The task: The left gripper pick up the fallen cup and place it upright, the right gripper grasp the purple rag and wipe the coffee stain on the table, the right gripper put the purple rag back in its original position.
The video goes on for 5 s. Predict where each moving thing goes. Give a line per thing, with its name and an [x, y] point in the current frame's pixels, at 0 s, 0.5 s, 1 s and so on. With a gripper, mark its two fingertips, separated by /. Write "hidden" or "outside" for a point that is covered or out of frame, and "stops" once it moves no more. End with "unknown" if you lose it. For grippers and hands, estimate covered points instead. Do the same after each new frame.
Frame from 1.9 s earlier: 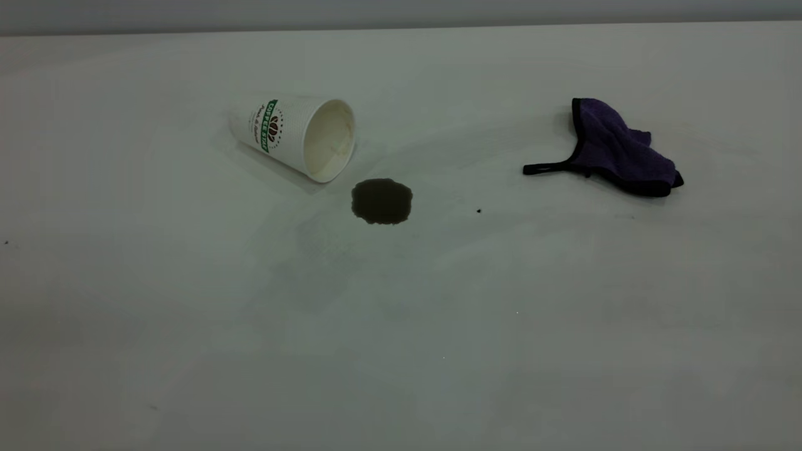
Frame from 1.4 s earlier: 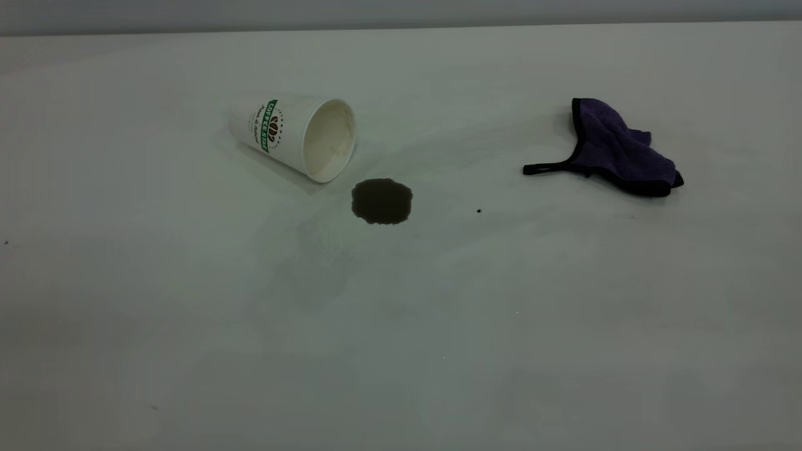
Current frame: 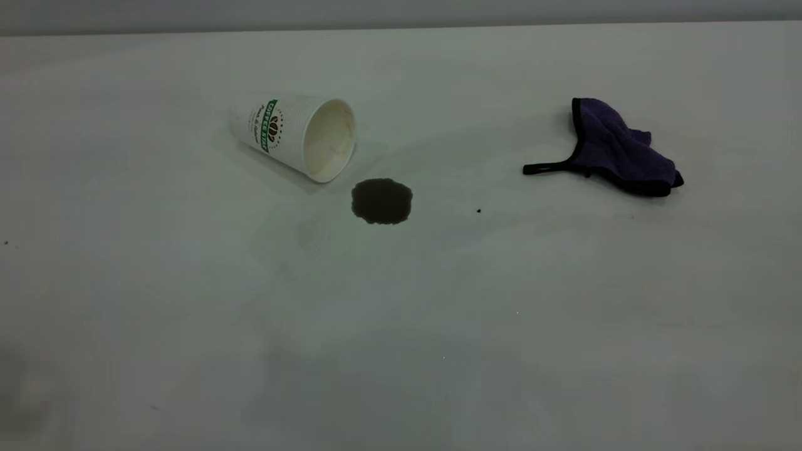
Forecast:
white paper cup: [296, 137] [296, 137] [296, 137] [296, 135] [297, 101] [299, 68] [298, 57] [295, 72] [295, 96] [291, 90] [291, 90]
robot's left gripper: outside outside outside/[302, 45] [283, 49]/[328, 102] [302, 84]/[340, 131] [250, 89]/[260, 101] outside [255, 37]/[256, 37] [257, 85]/[267, 86] outside outside

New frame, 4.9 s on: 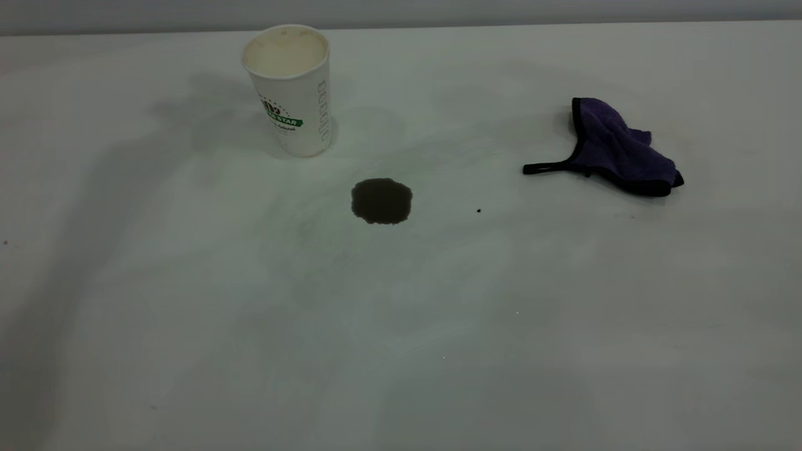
robot's right gripper: outside outside outside outside outside outside outside outside outside [796, 38]/outside [660, 124]/[721, 106]

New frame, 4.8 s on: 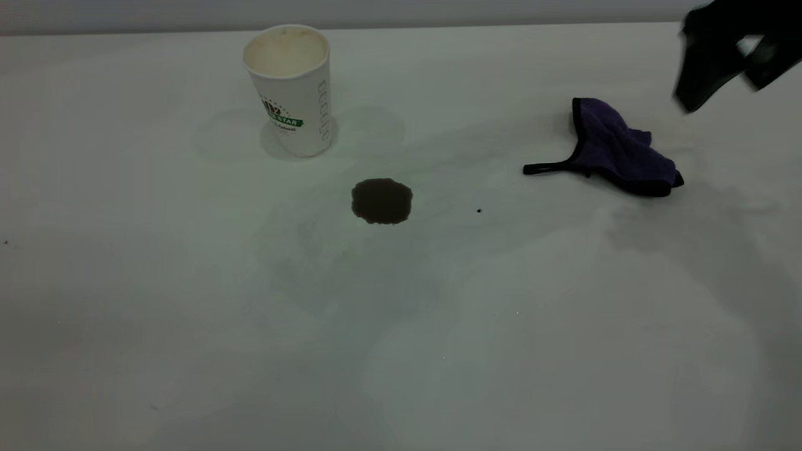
purple rag: [618, 152] [618, 152] [618, 152] [518, 167] [418, 183] [377, 211] [410, 209] [347, 214] [303, 257] [458, 182] [618, 140]
robot's right gripper: [691, 94]/[759, 75] [633, 144]/[688, 126] [611, 141]/[651, 122] [552, 151]/[559, 148] [403, 169]/[410, 166] [358, 213]/[364, 209] [432, 177]/[440, 174] [346, 194]/[354, 192] [271, 260]/[280, 257] [464, 170]/[475, 169] [627, 133]/[657, 134]

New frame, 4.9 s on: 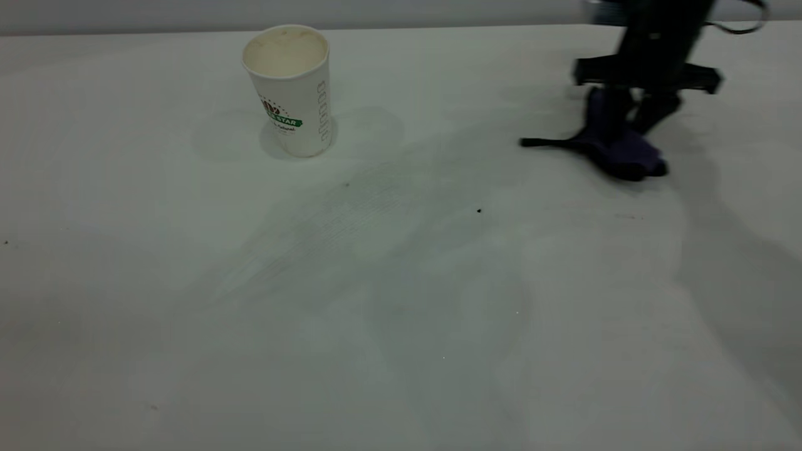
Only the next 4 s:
purple rag: [614, 139] [638, 143] stops
robot's right gripper: [614, 134]/[637, 136] [670, 17]/[736, 15] outside outside outside outside stops

